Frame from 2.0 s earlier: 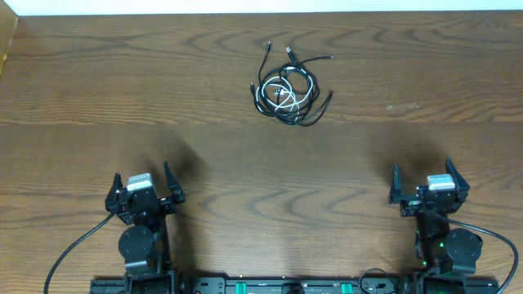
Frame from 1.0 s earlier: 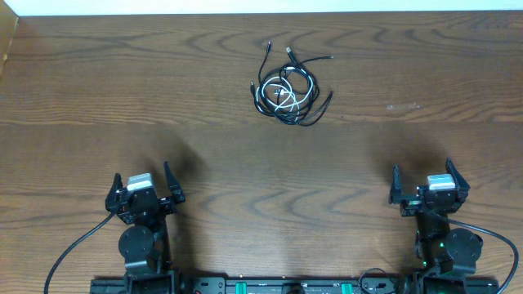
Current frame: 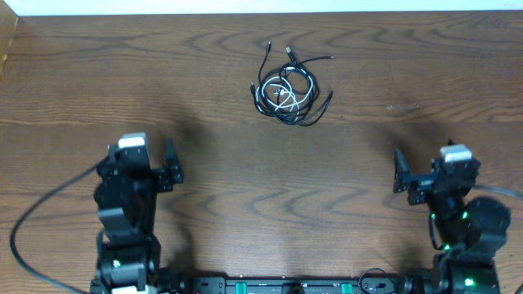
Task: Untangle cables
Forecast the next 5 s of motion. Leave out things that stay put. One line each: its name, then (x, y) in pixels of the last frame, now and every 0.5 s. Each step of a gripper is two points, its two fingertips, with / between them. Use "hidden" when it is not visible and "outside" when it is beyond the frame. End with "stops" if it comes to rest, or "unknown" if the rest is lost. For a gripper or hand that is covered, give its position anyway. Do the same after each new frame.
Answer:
white cable: (284, 93) (284, 93) (284, 93) (284, 93) (284, 93) (284, 93) (285, 93) (287, 94) (288, 95) (287, 89) (286, 82)
robot's left gripper: (123, 146)/(169, 142) (149, 104)/(193, 107) (204, 94)/(243, 102) (225, 93)/(252, 90) (257, 104)/(279, 102) (264, 102)/(277, 100) (266, 100)/(276, 99) (266, 104)/(274, 103) (269, 103)/(270, 102) (259, 34)/(261, 33) (267, 37)/(269, 36)
robot's right gripper: (396, 152)/(444, 143) (389, 126)/(432, 116) (384, 105)/(423, 99) (379, 105)/(414, 100) (379, 105)/(413, 101) (379, 107)/(412, 103) (379, 107)/(412, 104) (379, 108)/(411, 104) (379, 108)/(411, 104) (376, 105)/(408, 103) (334, 101)/(361, 97)

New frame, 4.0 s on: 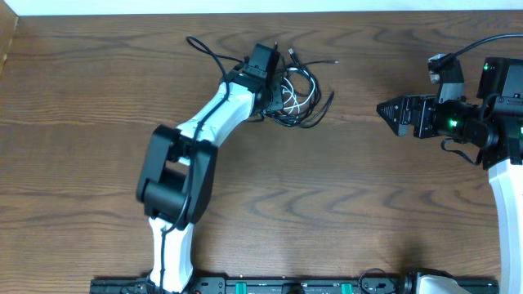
tangled black cables: (294, 96) (293, 93) (291, 91) (274, 105) (281, 110) (296, 108) (312, 106) (326, 93) (338, 107) (344, 117) (343, 120)
white cable: (288, 95) (287, 89) (286, 82) (269, 97) (272, 108) (289, 98) (310, 88) (331, 77) (342, 92) (346, 102) (344, 106)
robot's left gripper: (269, 103)/(270, 102) (259, 34)/(261, 33) (267, 37)/(269, 36) (281, 49)/(283, 49) (281, 53)/(283, 53) (237, 61)/(238, 60) (180, 76)/(181, 76) (151, 86)/(153, 85) (172, 98)/(174, 97) (204, 98)/(230, 94) (267, 90)/(281, 93)
robot's right gripper: (379, 108)/(411, 104) (376, 105)/(408, 103) (334, 101)/(361, 97) (299, 79)/(317, 77) (271, 87)/(274, 88) (294, 80)/(294, 80) (334, 81)/(334, 81) (373, 75)/(373, 75) (375, 83)/(375, 83) (359, 85)/(359, 85) (359, 87)/(359, 87)

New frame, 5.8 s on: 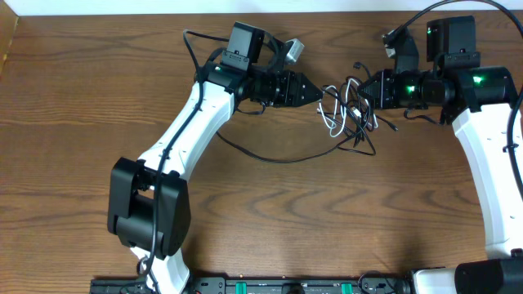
tangled black cables: (344, 123) (346, 123) (336, 121) (339, 130) (366, 150) (366, 149) (366, 149) (366, 150) (362, 148) (342, 137) (322, 125)
white cable: (344, 108) (346, 109) (332, 107) (335, 118) (364, 140) (364, 140) (364, 140) (364, 141) (360, 139) (335, 127) (311, 114)
robot's left gripper: (310, 96)/(322, 96) (337, 107)/(339, 107) (310, 84)/(311, 84) (278, 61)/(280, 61) (254, 54)/(255, 54) (299, 103)/(313, 100) (314, 121)/(326, 112) (336, 130)/(348, 121) (343, 137)/(354, 129) (355, 134)/(356, 133) (311, 110)/(312, 110)
robot's right gripper: (360, 90)/(360, 90) (360, 90)/(360, 90) (361, 103)/(361, 103) (365, 108)/(365, 108) (368, 127)/(368, 127) stops

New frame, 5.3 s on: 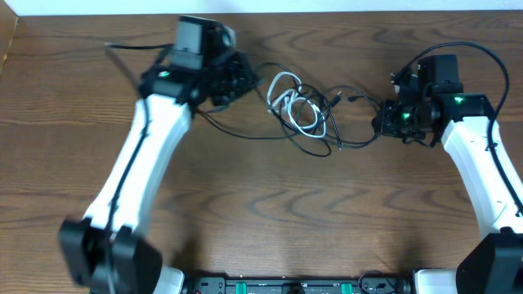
tangled black cables: (311, 118) (337, 127) (363, 135) (384, 141) (384, 141) (384, 141) (384, 141) (369, 136) (314, 119) (330, 136) (278, 120)
white cable: (297, 107) (330, 117) (363, 128) (389, 136) (389, 136) (389, 136) (388, 136) (370, 128) (309, 106) (315, 107) (281, 96)
robot's left gripper: (258, 78)/(259, 78) (197, 73)/(198, 72) (190, 79)/(191, 78) (262, 87)/(263, 87) (338, 115)/(348, 115) (359, 117)/(375, 123) (368, 121)/(382, 127) (339, 124)/(341, 124) (303, 75)/(305, 75) (310, 76)/(311, 77) (297, 62)/(298, 62)
robot's right gripper: (375, 123)/(375, 123) (397, 118)/(397, 118) (413, 116)/(415, 117) (394, 102)/(420, 113) (413, 86)/(445, 98) (413, 91)/(445, 104) (412, 94)/(444, 107) (412, 96)/(443, 109) (382, 97)/(410, 103) (340, 90)/(365, 91) (322, 82)/(339, 76)

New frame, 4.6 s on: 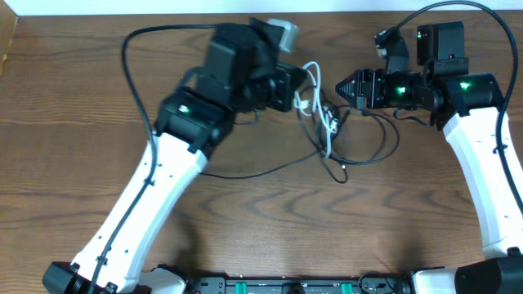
tangled black cables: (333, 140) (281, 123) (296, 133) (288, 130) (289, 126) (304, 117) (326, 122) (328, 117) stops
white cable: (316, 107) (284, 97) (297, 102) (293, 101) (298, 93) (321, 74) (339, 76) stops
robot's left gripper: (304, 73)/(305, 74) (301, 64)/(302, 64) (296, 65)/(297, 65) (298, 69)/(299, 69) (298, 69)/(299, 70) (238, 73)/(256, 70) (262, 84)/(277, 83) (301, 95)/(311, 97) (300, 102)/(317, 103) (309, 113)/(324, 113) (312, 109)/(329, 108)
robot's right gripper: (338, 88)/(361, 88) (312, 83)/(329, 75) (303, 76)/(316, 66) (296, 67)/(304, 59) (302, 55)/(302, 55) (330, 34)/(330, 34) (354, 29)/(354, 29) (354, 37)/(354, 37) stops

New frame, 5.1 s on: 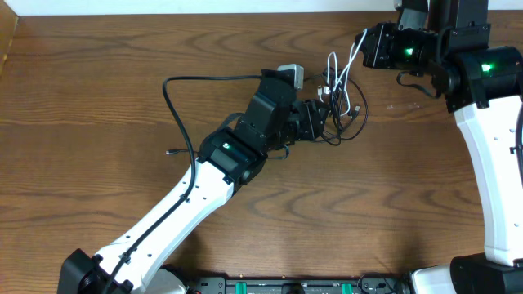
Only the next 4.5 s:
tangled black cables: (327, 116) (324, 118) (320, 121) (319, 120) (319, 120) (319, 120) (319, 120) (319, 120) (315, 121) (289, 120)
white cable: (339, 79) (336, 86) (327, 94) (321, 97) (321, 97) (321, 97) (321, 97) (321, 97) (321, 104) (299, 109)
robot's left gripper: (310, 109)/(328, 108) (307, 112)/(326, 110) (307, 113)/(326, 111) (307, 114)/(326, 112) (309, 114)/(323, 113) (312, 117)/(314, 117) (304, 112)/(318, 113) (297, 99)/(326, 99) (301, 92)/(302, 92) (291, 72)/(293, 72)
robot's right gripper: (357, 39)/(357, 39) (357, 43)/(357, 43) (356, 43)/(356, 43) (354, 44)/(354, 44) (353, 44)/(353, 44) (352, 46)/(352, 46) (352, 44)/(352, 44) (354, 48)/(354, 48) (355, 53)/(355, 53) (338, 61)/(340, 61)

